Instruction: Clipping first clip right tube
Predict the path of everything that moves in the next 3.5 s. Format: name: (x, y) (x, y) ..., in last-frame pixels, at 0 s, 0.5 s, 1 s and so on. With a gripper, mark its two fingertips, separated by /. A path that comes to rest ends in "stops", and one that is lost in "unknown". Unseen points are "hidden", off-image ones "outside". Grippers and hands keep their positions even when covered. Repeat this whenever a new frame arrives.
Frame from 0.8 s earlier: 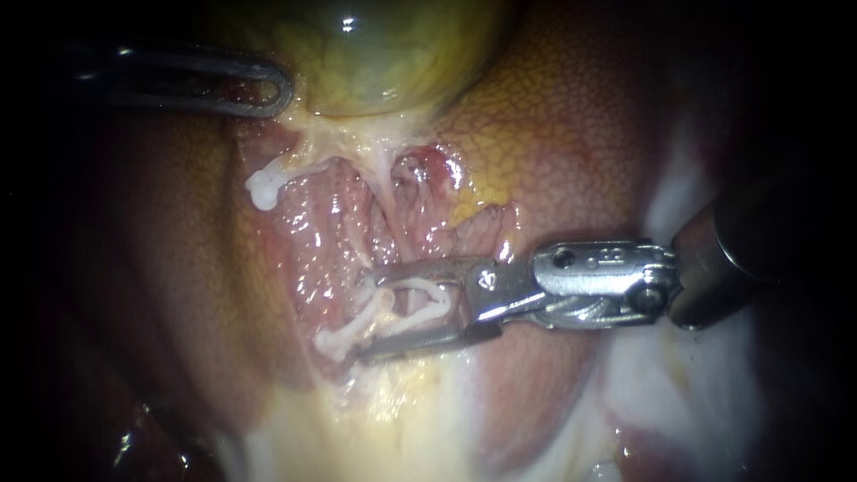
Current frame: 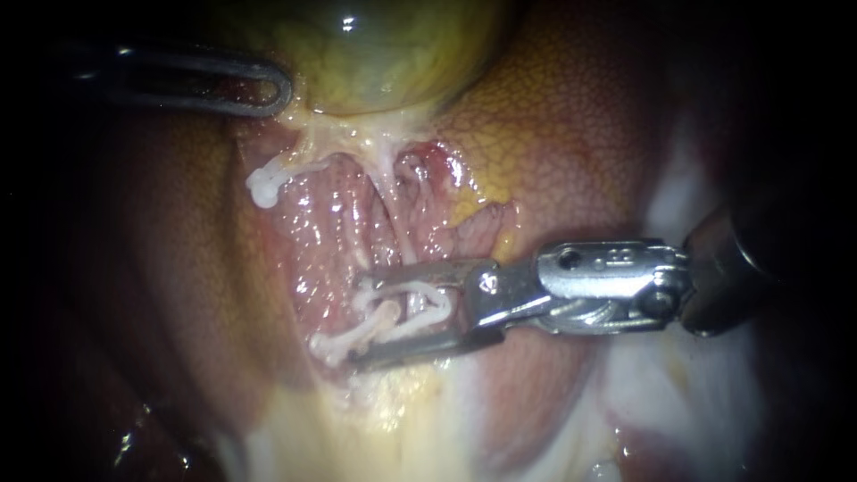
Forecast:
white polymer surgical clip: (407, 307) (452, 295) (482, 286) (454, 293) (426, 299) (418, 318) (404, 338) (391, 325)
right clip applier: (360, 281)/(352, 361) (403, 269)/(399, 350) (431, 261)/(432, 341) (404, 268)/(409, 347) (376, 276)/(386, 352) (364, 299)/(383, 376) (346, 323)/(365, 388) (332, 325)/(343, 353)

